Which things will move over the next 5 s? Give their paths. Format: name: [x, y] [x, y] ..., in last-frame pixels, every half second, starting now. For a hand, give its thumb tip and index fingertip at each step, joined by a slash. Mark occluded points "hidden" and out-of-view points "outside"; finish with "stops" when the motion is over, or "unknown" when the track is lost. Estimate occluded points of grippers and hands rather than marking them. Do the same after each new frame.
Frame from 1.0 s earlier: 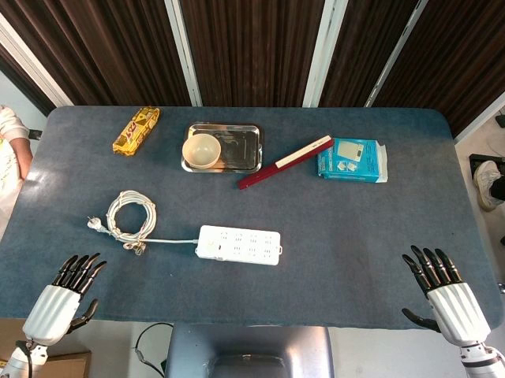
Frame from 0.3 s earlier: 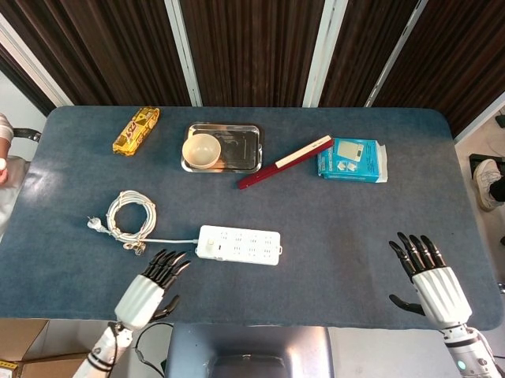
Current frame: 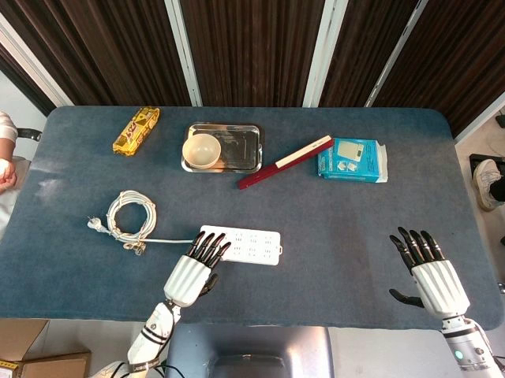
white power strip: [239, 245] [239, 245] [239, 245] [240, 246] [241, 247] [240, 250] [240, 254] stops
small white charger plug: [212, 246] hidden hidden hidden hidden hidden hidden hidden [203, 258] [169, 263] [155, 265]
left robot hand: [216, 275]/[230, 243] [229, 266]/[244, 234] [223, 263]/[238, 231] [224, 262]/[237, 233] [225, 264]/[236, 241] [224, 267]/[235, 248] [225, 271]/[235, 252] [224, 270]/[233, 252] [208, 266]/[216, 247] [173, 272]/[182, 247] [156, 276]/[166, 243]
right robot hand: [390, 290]/[390, 235] [391, 291]/[390, 236] [390, 293]/[389, 239] [387, 295]/[385, 240] [374, 296]/[365, 243] [315, 282]/[296, 252] [284, 281]/[259, 258] [279, 285]/[252, 260] [284, 277]/[259, 251] [309, 262]/[288, 233] [334, 259]/[314, 227]

